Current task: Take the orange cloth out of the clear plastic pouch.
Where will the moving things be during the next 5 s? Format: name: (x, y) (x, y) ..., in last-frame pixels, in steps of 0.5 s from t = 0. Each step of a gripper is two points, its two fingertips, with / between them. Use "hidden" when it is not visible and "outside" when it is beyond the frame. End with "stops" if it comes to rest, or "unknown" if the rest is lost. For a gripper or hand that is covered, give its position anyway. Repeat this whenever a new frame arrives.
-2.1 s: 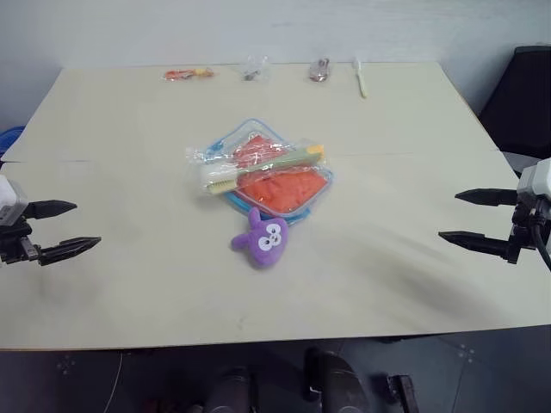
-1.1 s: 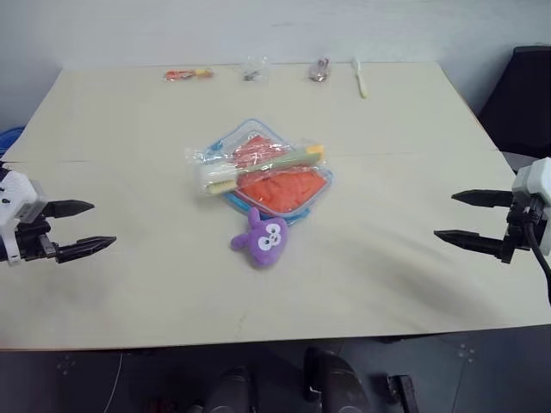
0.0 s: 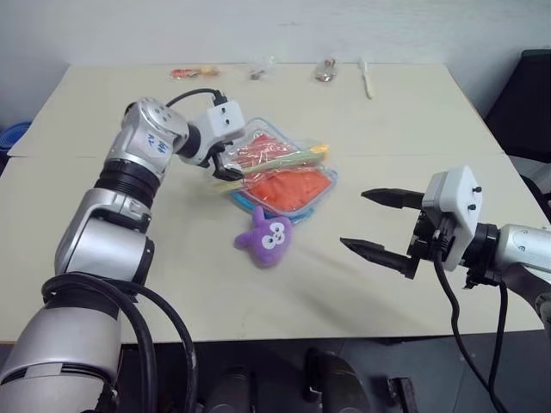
plastic-wrapped green brush: (262, 165) (266, 166) (253, 161) (162, 146) (21, 209) hidden hidden (20, 234) stops
clear pouch with blue trim: (272, 171) (275, 170) (273, 171) (265, 172) (275, 171) (275, 172) (273, 172) (271, 172) (276, 171) (250, 178) (224, 185)
orange cloth: (277, 174) (281, 174) (277, 174) (268, 174) (278, 174) (277, 174) (276, 175) (277, 175) (282, 175) (255, 179) (229, 184)
left gripper: (236, 155)/(244, 176) (226, 164)/(230, 189) (214, 176)/(218, 185) (125, 186)/(130, 191) (13, 257)/(15, 262) (104, 195)/(106, 222) (186, 147)/(186, 188) (223, 157)/(215, 181) (229, 169)/(227, 174) (206, 187)/(205, 192) (183, 205)/(183, 210)
right gripper: (361, 194)/(339, 239) (355, 197)/(334, 244) (349, 192)/(330, 241) (318, 194)/(309, 248) (293, 197)/(295, 254) (307, 193)/(302, 248) (325, 188)/(312, 242) (355, 183)/(329, 236) (362, 184)/(335, 235) (351, 194)/(328, 244) (339, 205)/(322, 254)

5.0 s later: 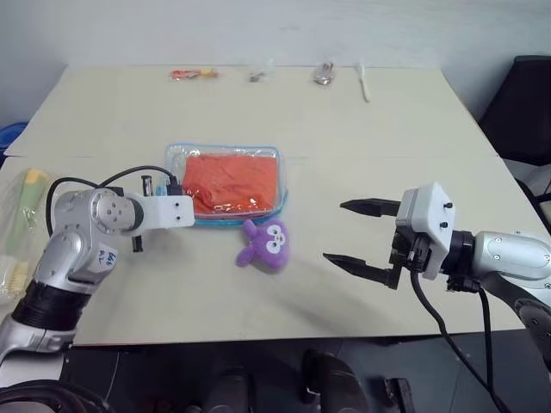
plastic-wrapped green brush: (22, 235) (24, 231) (24, 231) (23, 232) (22, 234) (22, 234) (23, 232) (23, 232) (23, 232) hidden (8, 243)
clear pouch with blue trim: (224, 185) (220, 187) (215, 187) (215, 187) (215, 187) (212, 192) (208, 193) (209, 192) (208, 193) (199, 196) (198, 196)
orange cloth: (229, 184) (226, 186) (221, 187) (221, 187) (221, 187) (219, 191) (215, 193) (216, 192) (214, 193) (206, 195) (204, 195)
purple plush toy: (266, 244) (268, 245) (268, 245) (267, 245) (266, 246) (266, 246) (267, 247) (267, 247) (265, 247) (257, 247) (253, 248)
left gripper: (183, 205)/(183, 210) (176, 203)/(176, 220) (163, 198)/(163, 235) (161, 196)/(161, 226) (170, 199)/(170, 211) (173, 210)/(173, 215) (168, 215)/(168, 220) (179, 211)/(183, 239) (193, 210)/(198, 256) (207, 214)/(203, 263) (184, 208)/(181, 258)
right gripper: (339, 205)/(322, 254) (331, 206)/(317, 256) (327, 207)/(313, 257) (326, 206)/(311, 256) (324, 205)/(310, 255) (322, 209)/(308, 258) (317, 214)/(305, 263) (318, 218)/(306, 267) (313, 221)/(301, 270) (288, 228)/(273, 266) (275, 240)/(264, 263)

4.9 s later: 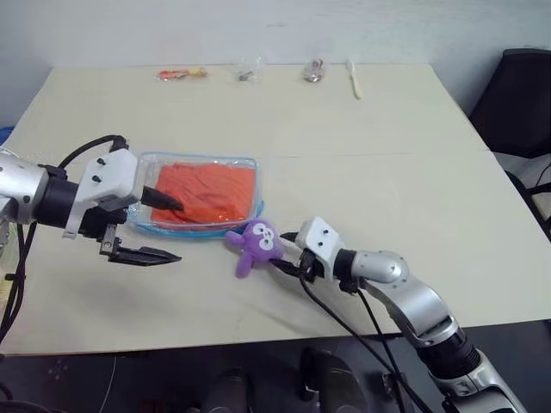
clear pouch with blue trim: (198, 196) (196, 196) (193, 197) (193, 196) (191, 195) (185, 196) (183, 196) (183, 195) (188, 194) stops
orange cloth: (204, 195) (202, 196) (199, 197) (199, 195) (197, 193) (191, 194) (189, 195) (189, 194) (198, 194) stops
purple plush toy: (257, 246) (239, 258) (219, 261) (217, 256) (219, 255) (217, 257) (216, 257) (216, 257) (221, 260) stops
left gripper: (184, 208)/(182, 258) (182, 209)/(181, 259) (182, 211)/(180, 260) (190, 216)/(187, 265) (193, 209)/(193, 258) (173, 194)/(179, 241) (180, 206)/(185, 252) (184, 203)/(189, 250) (222, 250)/(210, 299) (238, 245)/(225, 286) (230, 262)/(226, 272)
right gripper: (280, 236)/(268, 260) (257, 259)/(251, 273) (232, 269)/(229, 277) (232, 251)/(219, 275) (240, 220)/(224, 260) (244, 190)/(241, 231) (238, 203)/(238, 219) (232, 211)/(234, 219) (241, 213)/(244, 219) stops

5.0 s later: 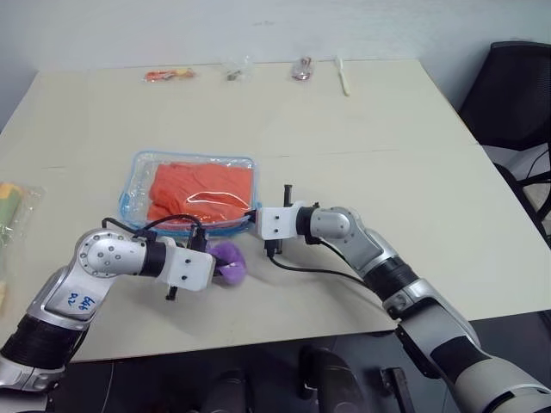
plastic-wrapped green brush: (5, 244) (10, 243) (10, 243) (10, 243) (10, 243) (15, 238) (22, 233) stops
clear pouch with blue trim: (189, 194) (216, 199) (220, 218) (220, 221) (220, 222) (225, 221) (234, 219) (240, 215) (245, 211) (248, 207) (250, 204)
orange cloth: (201, 194) (225, 200) (229, 217) (228, 220) (230, 221) (233, 220) (240, 218) (246, 214) (252, 211) (256, 207) (257, 204)
purple plush toy: (221, 263) (170, 253) (99, 256) (108, 265) (124, 268) (126, 272) (133, 268) (145, 264) (156, 261) (163, 259) (167, 256)
left gripper: (230, 262)/(226, 272) (173, 246)/(172, 256) (98, 244)/(101, 254) (105, 242)/(116, 267) (95, 235)/(110, 274) (176, 225)/(175, 269) (195, 215)/(195, 259) (202, 219)/(203, 245) (210, 223)/(211, 232) (216, 221)/(217, 226) (220, 217)/(221, 222)
right gripper: (244, 213)/(246, 219) (269, 219)/(271, 224) (282, 225)/(285, 231) (285, 213)/(287, 238) (296, 210)/(294, 253) (314, 212)/(303, 258) (318, 238)/(307, 284) (313, 240)/(301, 277) (308, 241)/(296, 270) (293, 236)/(284, 256) (283, 227)/(272, 252)

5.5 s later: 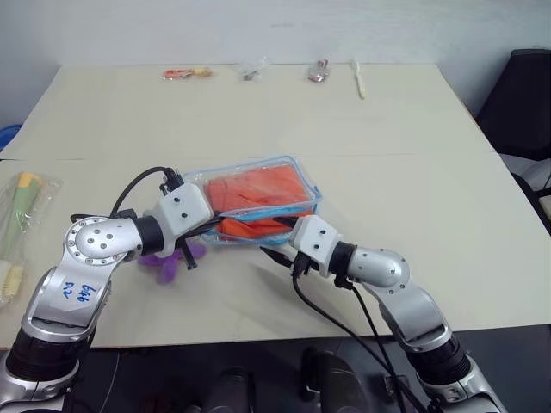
clear pouch with blue trim: (251, 201) (251, 201) (251, 201) (250, 200) (250, 200) (254, 200) (261, 205) (265, 204) (267, 201) (271, 198) (273, 197)
orange cloth: (258, 201) (258, 201) (258, 201) (257, 201) (258, 201) (262, 205) (270, 218) (293, 230) (324, 237) (366, 213) (407, 200)
purple plush toy: (171, 254) (171, 254) (171, 254) (171, 254) (172, 252) (176, 249) (183, 246) (186, 245) (188, 244) (191, 242) (191, 240)
left gripper: (223, 213)/(224, 219) (223, 213)/(224, 218) (223, 213)/(224, 218) (223, 212)/(224, 217) (224, 208)/(225, 213) (228, 208)/(230, 213) (235, 217)/(236, 223) (234, 218)/(239, 231) (230, 214)/(241, 240) (223, 213)/(233, 251) (308, 200)/(306, 244)
right gripper: (272, 219)/(259, 247) (275, 217)/(264, 242) (279, 208)/(265, 239) (270, 206)/(258, 238) (261, 212)/(255, 232) (261, 219)/(261, 230) (267, 229)/(269, 238) (299, 226)/(302, 237) (341, 216)/(345, 228) (406, 171)/(405, 188) (424, 204)/(426, 212)

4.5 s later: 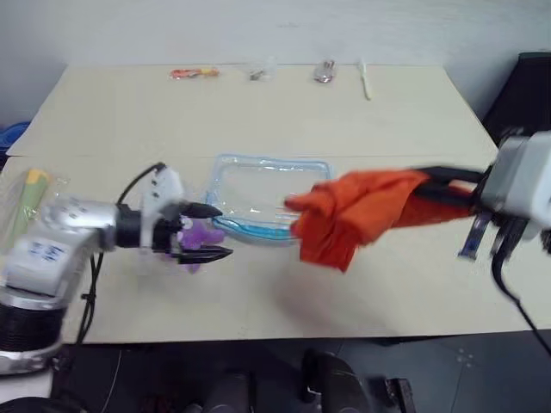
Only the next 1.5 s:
orange cloth: (366, 213) (407, 200) (429, 213) (434, 215)
left gripper: (223, 213)/(233, 251) (308, 200)/(306, 244) (309, 184)/(306, 231) (296, 180)/(294, 225)
right gripper: (406, 171)/(405, 188) (424, 204)/(426, 212) (442, 227)/(445, 236) (473, 225)/(452, 264)

